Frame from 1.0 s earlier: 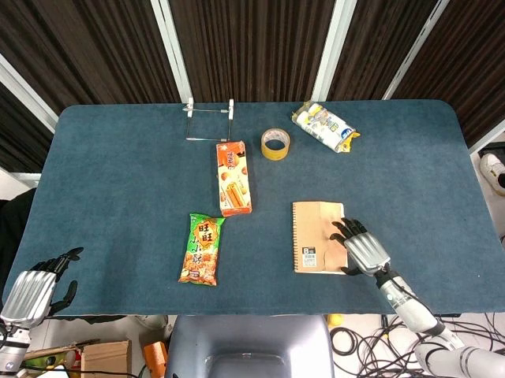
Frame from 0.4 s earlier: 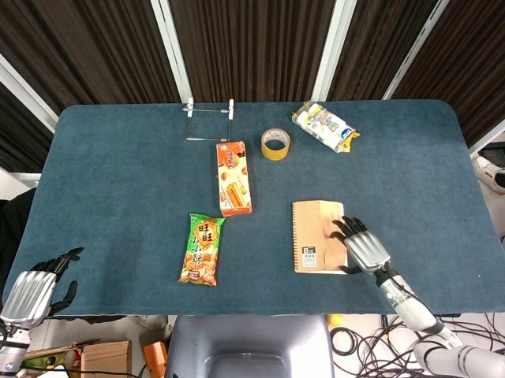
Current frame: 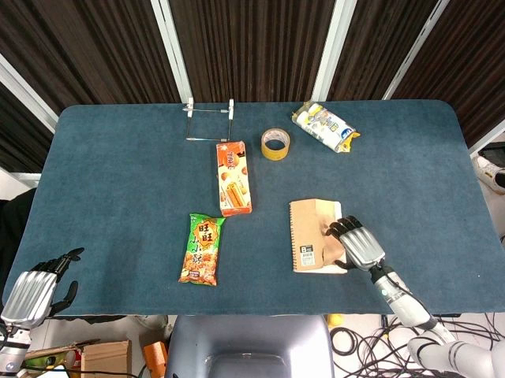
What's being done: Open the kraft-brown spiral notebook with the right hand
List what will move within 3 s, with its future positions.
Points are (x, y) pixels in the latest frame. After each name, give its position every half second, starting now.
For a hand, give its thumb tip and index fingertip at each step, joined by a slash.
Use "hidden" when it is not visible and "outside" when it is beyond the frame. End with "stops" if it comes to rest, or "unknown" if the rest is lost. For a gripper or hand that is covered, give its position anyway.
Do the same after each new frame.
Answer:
kraft-brown spiral notebook: (318, 236) (317, 236) (312, 233) (297, 232) (292, 233) stops
right robot hand: (335, 262)/(326, 234) (330, 250)/(324, 235) (301, 241)/(295, 226) (273, 232)/(260, 199) (282, 225)/(275, 183) (360, 249)/(357, 206) (406, 271)/(414, 226)

